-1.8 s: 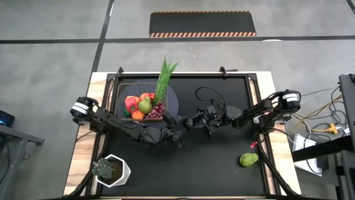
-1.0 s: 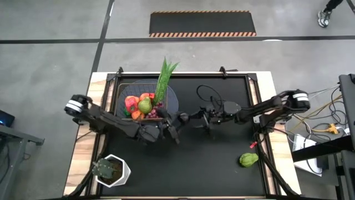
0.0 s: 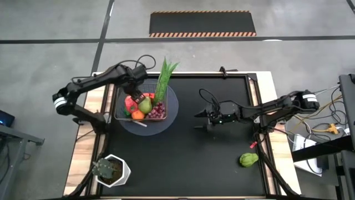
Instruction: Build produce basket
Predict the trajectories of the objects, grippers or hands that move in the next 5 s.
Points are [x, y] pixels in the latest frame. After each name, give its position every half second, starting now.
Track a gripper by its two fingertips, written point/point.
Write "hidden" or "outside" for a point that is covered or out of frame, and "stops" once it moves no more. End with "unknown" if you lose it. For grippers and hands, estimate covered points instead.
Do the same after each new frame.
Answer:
green chayote: [248, 159] [248, 159] [248, 159] [248, 159] [248, 159] [248, 159] [248, 159] [242, 159] [217, 151] [195, 140] [188, 131]
left gripper: [143, 96]/[136, 102] [143, 96]/[137, 101] [144, 95]/[137, 100] [149, 93]/[145, 100] [157, 91]/[157, 102] [164, 88]/[169, 103] [166, 90]/[171, 105] [169, 93]/[173, 109] [172, 103]/[173, 119] [174, 112]/[173, 128] [174, 116]/[175, 132]
right gripper: [194, 116]/[194, 128] [195, 122]/[196, 132] [195, 127]/[199, 137] [206, 136]/[210, 146] [222, 147]/[227, 157] [239, 157]/[244, 168] [240, 156]/[244, 167] [238, 154]/[238, 165] [216, 146]/[214, 156] [196, 135]/[195, 146] [188, 124]/[192, 137]

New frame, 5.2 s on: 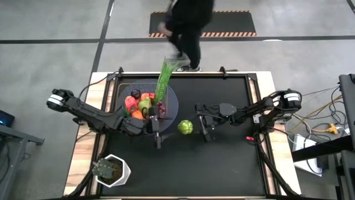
green chayote: [185, 127] [185, 127] [186, 126] [186, 126] [183, 123] [177, 117] [146, 96] [140, 93] stops
left gripper: [174, 118]/[176, 134] [178, 122]/[182, 137] [179, 119]/[183, 134] [180, 120]/[184, 132] [179, 118]/[183, 128] [173, 113]/[179, 122] [142, 95]/[151, 101] [136, 92]/[145, 97] [137, 92]/[149, 99] [150, 102]/[155, 115] [153, 117]/[154, 128]
right gripper: [185, 120]/[190, 133] [185, 120]/[190, 133] [186, 119]/[191, 132] [186, 119]/[192, 133] [186, 117]/[193, 133] [186, 115]/[192, 132] [187, 114]/[190, 131] [186, 116]/[189, 131] [186, 116]/[189, 131] [189, 114]/[191, 130] [200, 110]/[202, 125]

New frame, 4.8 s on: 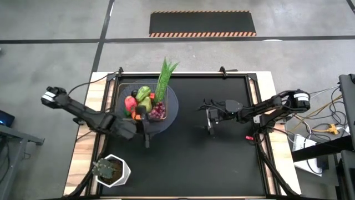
left gripper: [159, 118]/[160, 132] [146, 115]/[146, 124] [133, 112]/[132, 116] [135, 123]/[134, 125] [138, 127]/[138, 128] stops
right gripper: [196, 110]/[197, 126] [207, 110]/[208, 124] [219, 109]/[219, 121] [222, 114]/[222, 116] [228, 113]/[228, 114] [230, 113]/[230, 115] [229, 116]/[229, 117] [226, 115]/[226, 117] stops

